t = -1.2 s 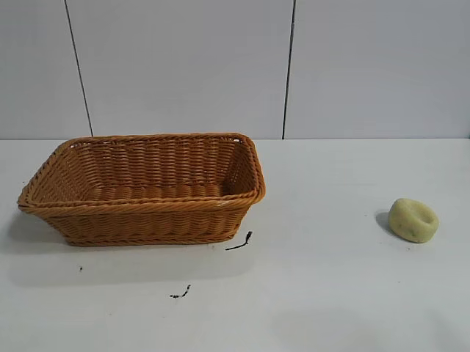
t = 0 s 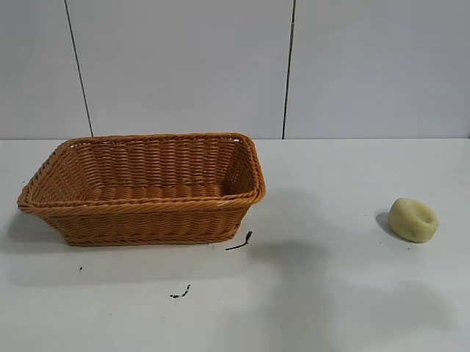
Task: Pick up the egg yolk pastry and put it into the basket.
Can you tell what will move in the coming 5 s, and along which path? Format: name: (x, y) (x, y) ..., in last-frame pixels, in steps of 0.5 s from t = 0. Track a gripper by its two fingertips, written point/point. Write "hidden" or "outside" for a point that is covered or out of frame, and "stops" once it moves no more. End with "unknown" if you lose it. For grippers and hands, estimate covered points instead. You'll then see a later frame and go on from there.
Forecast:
pale yellow egg yolk pastry: (413, 220) (413, 220) (413, 220) (413, 220) (416, 211) (422, 190) (396, 104) (299, 81) (202, 122) (167, 172) (164, 187)
robot's right gripper: outside (449, 139)/outside (404, 177)/(449, 177) (388, 214)/(429, 214) (401, 220)/(418, 220) (412, 196)/(412, 196) (400, 90)/(400, 90) (295, 83)/(295, 83) (177, 118)/(177, 118) (161, 176)/(162, 176) (139, 151)/(178, 143)

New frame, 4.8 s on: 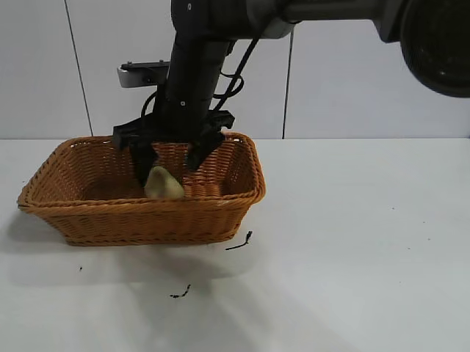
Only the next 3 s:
robot's right gripper: (143, 177)/(176, 170) (179, 99)/(217, 95) (322, 85)/(358, 84) (380, 91)/(418, 91) (443, 98)/outside outside outside

